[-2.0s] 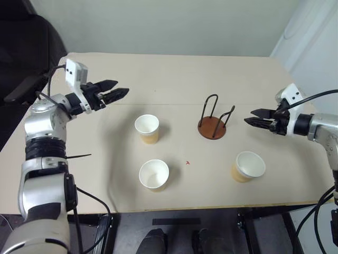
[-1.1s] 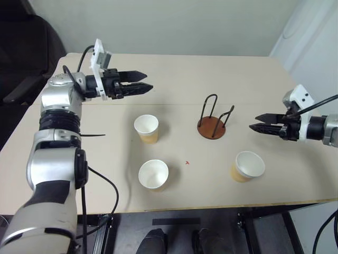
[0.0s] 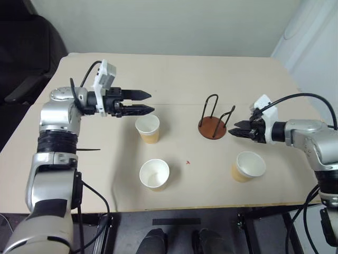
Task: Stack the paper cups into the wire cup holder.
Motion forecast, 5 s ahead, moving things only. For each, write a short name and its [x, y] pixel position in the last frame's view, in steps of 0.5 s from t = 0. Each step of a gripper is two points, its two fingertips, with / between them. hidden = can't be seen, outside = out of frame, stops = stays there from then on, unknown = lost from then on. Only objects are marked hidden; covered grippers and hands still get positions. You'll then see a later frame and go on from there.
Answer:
wire cup holder with wooden base: [214, 120] [214, 120] [210, 119] [208, 119] [208, 119] [209, 117] [217, 115] [203, 127] [202, 133] [203, 138] [203, 138]
left gripper: [152, 96]/[155, 109] [151, 96]/[154, 109] [150, 96]/[153, 108] [150, 95]/[153, 108] [149, 95]/[153, 108] [149, 95]/[153, 108] [147, 101]/[149, 114] [158, 115]/[156, 131] [160, 116]/[157, 132] stops
right gripper: [234, 124]/[228, 131] [230, 115]/[224, 123] [219, 114]/[214, 122] [210, 121]/[204, 128] [209, 119]/[203, 125] [210, 121]/[206, 123] [220, 120]/[217, 123] [210, 133]/[208, 136] [208, 138]/[206, 141] [210, 134]/[210, 151] [211, 132]/[211, 150]

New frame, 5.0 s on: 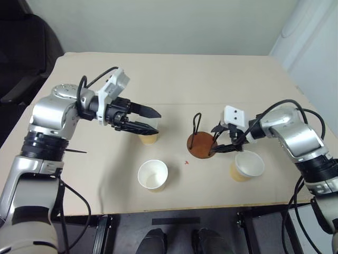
tan and white paper cup: [248, 167] [248, 167] [248, 167] [248, 167] [248, 167] [248, 167] [248, 167] [246, 165] [240, 145] [233, 111] [222, 98]
left gripper: [162, 116]/[159, 132] [163, 116]/[161, 131] [163, 115]/[161, 130] [164, 114]/[162, 129] [168, 116]/[164, 133] [174, 124]/[167, 143] [174, 125]/[167, 145] [173, 123]/[166, 142] [170, 120]/[164, 139] [168, 118]/[162, 137] [167, 117]/[162, 136]
right gripper: [211, 132]/[211, 150] [217, 126]/[215, 145] [224, 123]/[222, 142] [232, 124]/[230, 146] [239, 136]/[239, 161] [248, 151]/[252, 178] [244, 162]/[250, 187] [245, 169]/[246, 179] [241, 150]/[240, 156] [235, 118]/[234, 124] [226, 106]/[225, 112]

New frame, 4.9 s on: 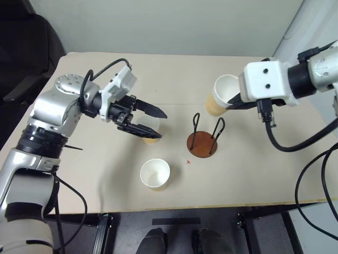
tan and white paper cup: [223, 95] [216, 114] [205, 133] stops
tan and white paper cup: [147, 129] [147, 129] [147, 129] [147, 129] [147, 129] [147, 129] [147, 129] [147, 129] [147, 129] [146, 128] [141, 125]
left gripper: [167, 117]/[162, 137] [167, 116]/[162, 135] [167, 114]/[162, 133] [164, 111]/[161, 130] [150, 113]/[147, 132] [135, 115]/[133, 134] [138, 118]/[134, 137] [145, 120]/[138, 138] [143, 121]/[136, 139] [146, 131]/[142, 142] [140, 130]/[143, 137]
right gripper: [227, 103]/[226, 108] [221, 116]/[221, 123] [211, 115]/[215, 130] [202, 104]/[204, 122] [199, 110]/[202, 129] [195, 116]/[200, 135] [200, 114]/[204, 134] [205, 111]/[207, 131] [200, 110]/[202, 131] [199, 111]/[201, 131] [203, 113]/[205, 133]

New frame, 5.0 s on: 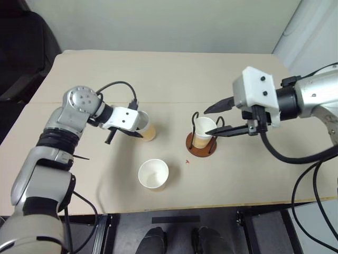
tan and white paper cup: [141, 125] [151, 109] [174, 97] [194, 94] [205, 102] [208, 107] [207, 111] [205, 113] [207, 118] [207, 122] [206, 127]
left gripper: [140, 130]/[143, 137] [148, 111]/[153, 122] [168, 97]/[175, 111] [187, 92]/[194, 109] [198, 101]/[203, 117] [203, 108]/[205, 121] [202, 112]/[203, 124] [201, 115]/[201, 127] [209, 115]/[200, 133] [222, 114]/[204, 136] [224, 111]/[205, 134]
right gripper: [203, 113]/[205, 133] [214, 115]/[215, 133] [222, 119]/[224, 137] [227, 121]/[228, 139] [229, 124]/[230, 142] [230, 125]/[230, 143] [237, 115]/[236, 133] [243, 108]/[242, 126] [242, 109]/[242, 127] [242, 110]/[242, 128] [242, 112]/[241, 131]

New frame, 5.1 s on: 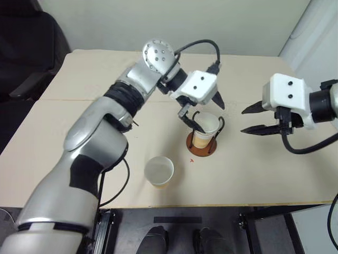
tan and white paper cup: [158, 173] [158, 173] [158, 173] [158, 173] [158, 173] [157, 173] [156, 173] [153, 175] [153, 171] [171, 144] [188, 116]
left gripper: [224, 110]/[205, 133] [191, 88]/[183, 116] [171, 98]/[164, 125] [167, 107]/[156, 136] [170, 123]/[156, 151] [174, 139]/[160, 165] [177, 152]/[163, 177] [168, 161]/[162, 172] [165, 161]/[164, 164] [181, 130]/[181, 135] [196, 99]/[198, 106]
right gripper: [241, 113]/[240, 131] [227, 117]/[226, 135] [220, 119]/[218, 139] [219, 124]/[219, 143] [218, 127]/[218, 145] [218, 129]/[218, 147] [215, 131]/[216, 150] [211, 130]/[213, 150] stops

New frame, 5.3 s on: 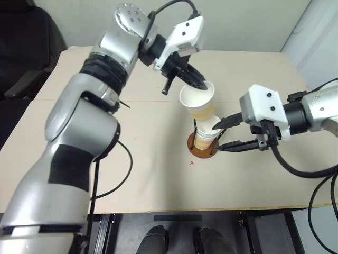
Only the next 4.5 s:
tan and white paper cup: [199, 100] [201, 102] [198, 106] [203, 108] [208, 108] [209, 111] [210, 115] [215, 118] [212, 121] [209, 124]
left gripper: [206, 81]/[208, 89] [209, 83]/[211, 91] [207, 87]/[208, 95] [212, 89]/[213, 98] [217, 90]/[219, 98] [218, 93]/[219, 101] [221, 95]/[218, 107] [222, 91]/[214, 111] [195, 82]/[192, 101] [162, 75]/[166, 92]
right gripper: [212, 129]/[214, 149] [214, 131]/[216, 150] [217, 132]/[219, 152] [217, 131]/[218, 150] [217, 131]/[218, 150] [225, 124]/[224, 143] [231, 119]/[229, 137] [233, 117]/[231, 136] [239, 114]/[236, 131] [244, 110]/[240, 124]

